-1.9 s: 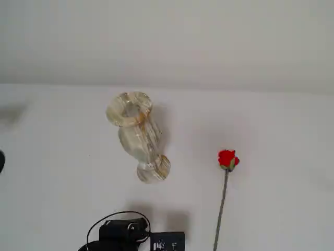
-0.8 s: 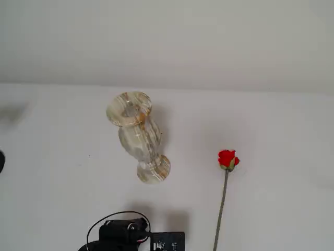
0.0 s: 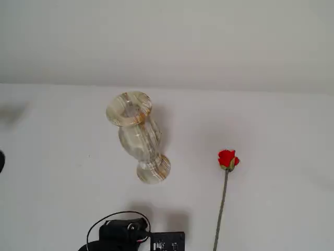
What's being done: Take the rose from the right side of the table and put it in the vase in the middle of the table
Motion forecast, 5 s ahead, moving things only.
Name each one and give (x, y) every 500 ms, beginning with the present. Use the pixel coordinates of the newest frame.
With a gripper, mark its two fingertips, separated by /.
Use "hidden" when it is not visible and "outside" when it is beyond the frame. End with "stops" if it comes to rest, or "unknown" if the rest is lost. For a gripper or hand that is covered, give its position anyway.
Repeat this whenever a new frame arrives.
red rose with stem: (223, 198) (223, 198) (223, 198) (222, 198) (219, 198) (216, 198) (221, 189) (239, 131) (169, 49) (128, 40) (108, 50)
black robot gripper: (143, 222)/(138, 221) (157, 193)/(151, 191) (200, 163)/(195, 159) (225, 150)/(220, 145) (221, 161)/(216, 157) (218, 172)/(212, 170) (221, 165)/(215, 162) (250, 112)/(245, 107) (170, 26)/(163, 21) (128, 19)/(122, 14) (106, 35)/(99, 31)

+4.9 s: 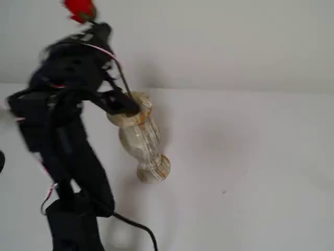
red rose with stem: (106, 47) (118, 63) (130, 78) (141, 94) stops
black robot gripper: (109, 29)/(103, 25) (93, 60)/(82, 55) (76, 92)/(62, 85) (60, 123)/(42, 115) (91, 162)/(78, 158) (121, 201)/(114, 200) (137, 221)/(132, 220) (141, 225)/(136, 224) stops

